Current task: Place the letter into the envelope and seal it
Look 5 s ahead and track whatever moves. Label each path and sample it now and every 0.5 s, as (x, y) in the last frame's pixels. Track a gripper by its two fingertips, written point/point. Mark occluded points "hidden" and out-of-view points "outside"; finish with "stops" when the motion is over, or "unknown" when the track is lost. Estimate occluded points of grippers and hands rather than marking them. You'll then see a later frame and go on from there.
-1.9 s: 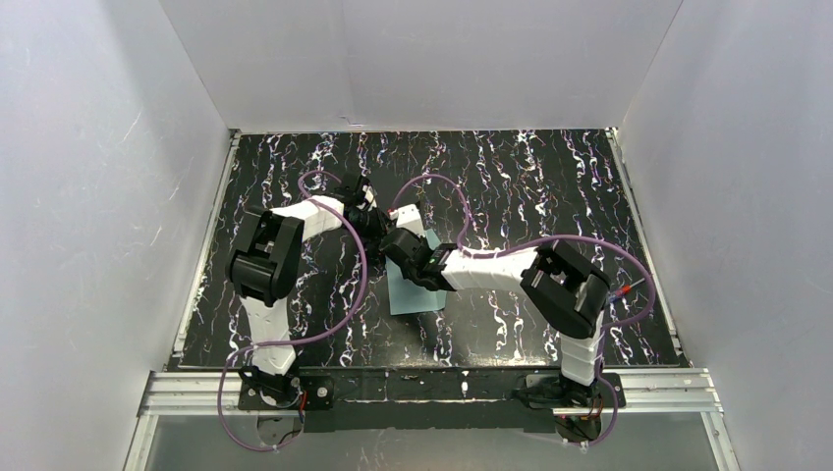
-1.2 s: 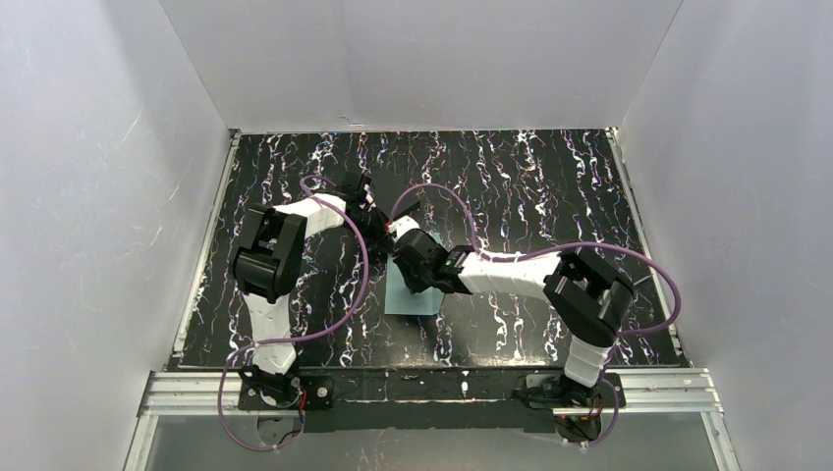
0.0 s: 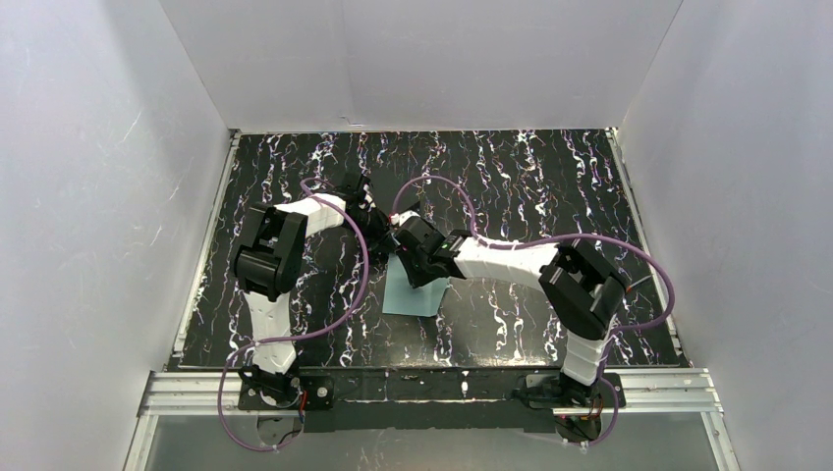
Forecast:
robot's left gripper: (400, 252)/(400, 252) (400, 252)/(400, 252) (401, 252)/(401, 252) (402, 251)/(403, 251) (402, 252)/(403, 251) (403, 251)/(403, 251) (405, 250)/(407, 249) (391, 241)/(408, 231) (384, 256)/(398, 250) (398, 256)/(398, 256) (394, 269)/(395, 269)
robot's right gripper: (412, 282)/(418, 279) (415, 270)/(421, 268) (415, 263)/(420, 260) (411, 282)/(416, 278) (416, 275)/(421, 271) (420, 262)/(426, 260) (463, 236)/(468, 237) (485, 277)/(488, 282) (492, 265)/(501, 282) (471, 262)/(471, 262) (447, 275)/(447, 275)

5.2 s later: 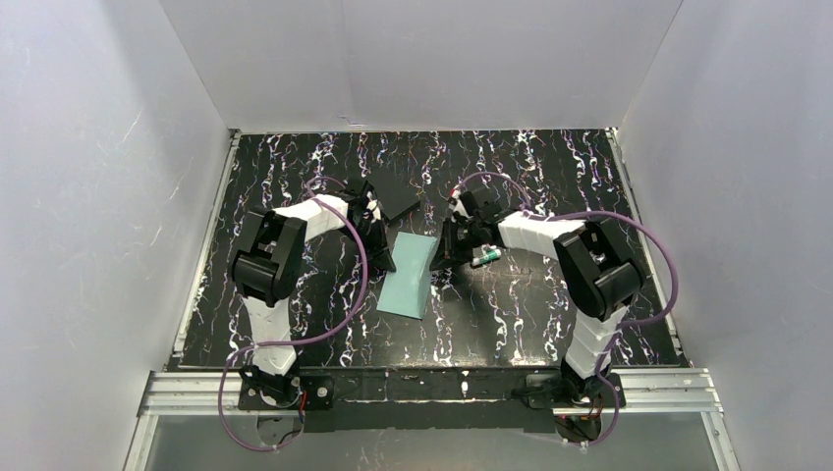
robot's left gripper: (394, 270)/(395, 269) (394, 269)/(395, 269) (396, 270)/(396, 270) (398, 271)/(398, 271) (397, 272)/(397, 271) (382, 282)/(383, 281) (405, 301)/(406, 300) (407, 310)/(407, 310) stops
robot's right gripper: (431, 267)/(431, 267) (418, 269)/(418, 269) (414, 277)/(414, 277) (410, 284)/(414, 281) (408, 286)/(414, 281) (411, 285)/(412, 285) (412, 283)/(412, 283) (411, 283)/(411, 283) (409, 283)/(409, 283) (410, 281)/(410, 281) (421, 263)/(422, 262)

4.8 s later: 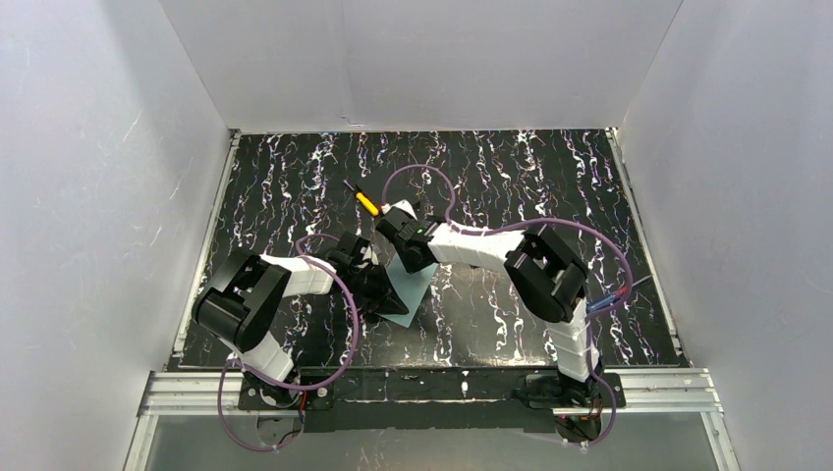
green and white glue stick: (485, 258) hidden hidden (485, 258) (485, 258) (485, 258) (485, 258) (484, 256) (491, 256) (453, 221) (417, 201)
robot's left gripper: (406, 312)/(406, 312) (406, 312)/(407, 312) (406, 312)/(406, 312) (405, 312)/(405, 312) (402, 307)/(404, 306) (375, 257)/(399, 251) (345, 243)/(380, 236) (340, 246)/(375, 238) (348, 245)/(381, 237) (395, 228)/(415, 223) (409, 219)/(419, 216)
robot's right gripper: (419, 265)/(419, 264) (407, 281)/(408, 280) (406, 288)/(406, 287) (406, 274)/(406, 274) (426, 250)/(431, 248) (478, 234)/(497, 237) (482, 244)/(498, 252) (483, 254)/(495, 261) (493, 253)/(498, 257) (448, 221)/(453, 224) (410, 199)/(414, 201)

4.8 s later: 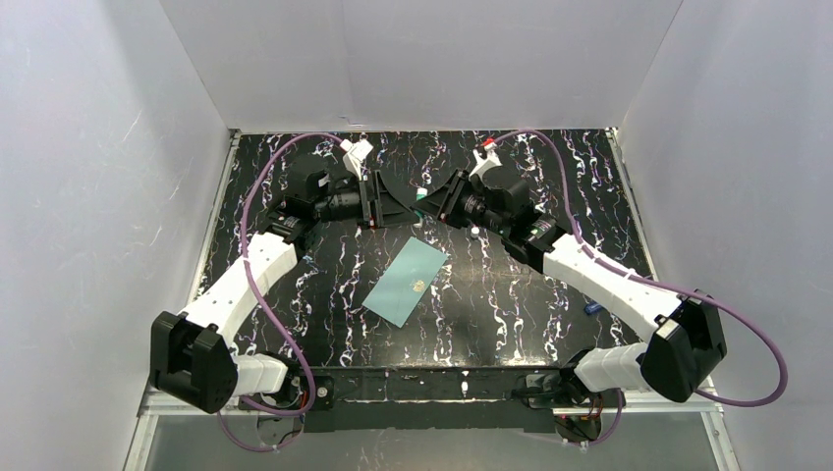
green and white glue stick: (420, 203) (413, 197) (411, 202) (410, 212) (404, 214) (397, 222) (392, 222) (386, 212) stops
robot's left gripper: (408, 219)/(419, 217) (413, 215)/(418, 212) (415, 219)/(417, 218) (410, 234)/(412, 235) (409, 224)/(414, 223) (410, 220)/(412, 219) (409, 211)/(410, 213) (398, 199)/(401, 202) (393, 198)/(396, 202) (395, 207)/(396, 209) (402, 211)/(403, 213)
robot's right gripper: (416, 204)/(421, 206) (403, 199)/(406, 201) (402, 199)/(423, 207) (406, 202)/(411, 204) (400, 202)/(403, 203) (399, 202)/(402, 203) (398, 192)/(400, 191) (387, 181)/(407, 190) (391, 188)/(391, 188) stops

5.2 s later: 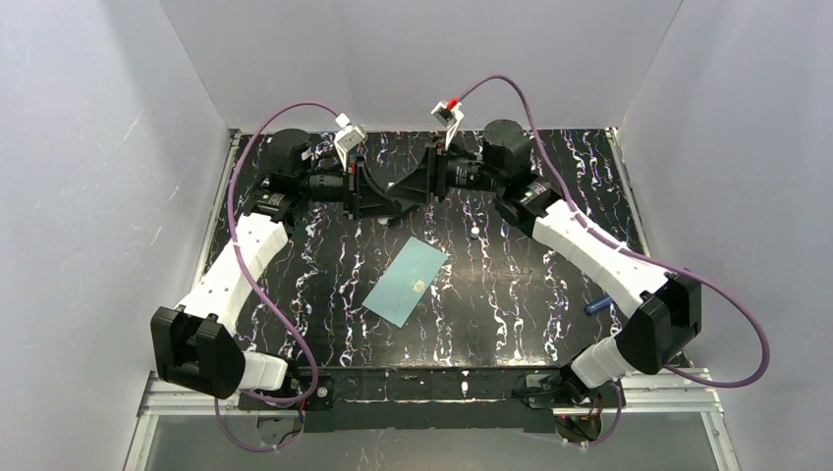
green and white glue stick: (388, 211) (385, 206) (383, 207) (389, 213) (388, 207) (386, 208) (386, 211) (388, 207) (385, 209) (379, 204) (368, 191)
robot's left gripper: (402, 208)/(402, 211) (397, 198)/(399, 202) (393, 202)/(395, 205) (403, 211)/(403, 214) (401, 200)/(402, 203) (398, 199)/(400, 201) (400, 209)/(399, 212) (400, 198)/(401, 201) (398, 196)/(399, 197) (398, 196)/(400, 196) (377, 183)/(381, 181)
robot's right gripper: (385, 192)/(392, 185) (378, 177)/(394, 182) (377, 181)/(383, 182) (384, 192)/(387, 189) (383, 177)/(398, 177) (381, 181)/(388, 182) (380, 190)/(381, 189) (384, 177)/(402, 175) (384, 172)/(385, 172) (380, 178)/(383, 178) (388, 180)/(406, 180)

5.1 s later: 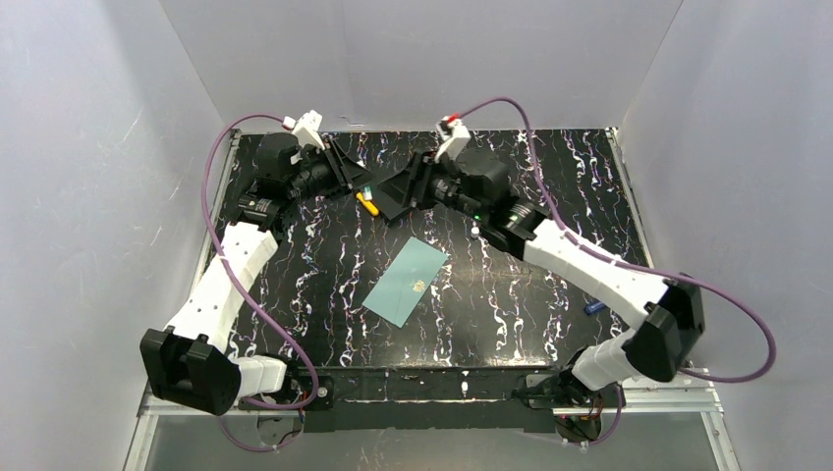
green and white glue stick: (364, 187) (363, 186) (361, 186) (368, 194) (378, 211) (382, 219) (380, 224) (368, 227) (349, 226) (342, 223) (342, 223)
robot's left gripper: (372, 177)/(376, 175) (368, 177)/(372, 174) (363, 174)/(367, 172) (364, 188)/(380, 173) (380, 208)/(385, 197) (382, 218)/(385, 210) (383, 222)/(385, 217) (377, 222)/(379, 219) (341, 219)/(345, 217) stops
robot's right gripper: (377, 186)/(393, 185) (357, 200)/(374, 195) (353, 191)/(359, 189) (371, 203)/(376, 199) (386, 224)/(390, 219) (390, 232)/(394, 226) (388, 236)/(391, 230) (393, 246)/(415, 220) (468, 222)/(494, 221) (472, 234)/(489, 234) (472, 231)/(484, 230)

